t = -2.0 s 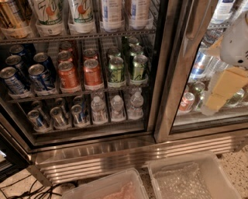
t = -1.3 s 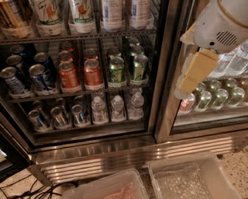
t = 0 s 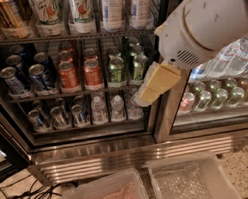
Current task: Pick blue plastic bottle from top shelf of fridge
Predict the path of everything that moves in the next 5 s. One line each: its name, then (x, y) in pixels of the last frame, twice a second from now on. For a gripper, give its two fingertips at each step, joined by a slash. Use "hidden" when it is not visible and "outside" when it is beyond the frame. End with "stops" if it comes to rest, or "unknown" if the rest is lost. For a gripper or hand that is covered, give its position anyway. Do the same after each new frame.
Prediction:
robot gripper with yellow fingers: (140, 103)/(156, 32) (137, 98)/(155, 31) (127, 85)/(151, 28) (122, 73)/(150, 23) (116, 65)/(147, 16) (117, 54)/(148, 12) (133, 38)/(158, 13) (143, 28)/(163, 13) (138, 27)/(160, 13) (133, 27)/(156, 12) (134, 23)/(156, 10)

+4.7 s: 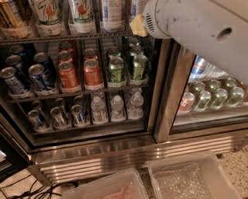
robot gripper with yellow fingers: (132, 26)/(155, 12) (135, 21)/(156, 9) (138, 16)/(157, 6) (134, 12)/(154, 5) (130, 9)/(152, 4) (127, 7)/(151, 3) (128, 5)/(151, 2) stops

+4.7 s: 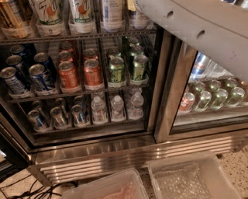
plastic bottle with blue and white label: (139, 9) (139, 9) (139, 9) (139, 8) (140, 8) (140, 4) (139, 2) (141, 2) (143, 2) (145, 3) (148, 6)
robot gripper with yellow fingers: (128, 4)/(151, 2) (128, 5)/(150, 2) (128, 5)/(149, 2) (129, 4)/(148, 1) (128, 4)/(147, 0) (127, 1)/(147, 0) (127, 0)/(146, 0) (130, 0)/(148, 0) (134, 1)/(150, 0) (136, 3)/(152, 0) (139, 8)/(156, 0)

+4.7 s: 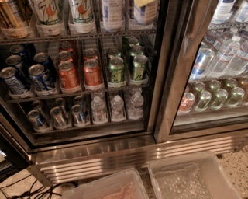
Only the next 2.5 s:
plastic bottle with blue and white label: (146, 4) (150, 7) (152, 13) (154, 17) (146, 26) (138, 42)
robot gripper with yellow fingers: (136, 4)/(153, 0) (141, 10)/(157, 0) (143, 21)/(159, 6) (145, 30)/(161, 12) (138, 40)/(154, 21) (130, 57)/(146, 36)

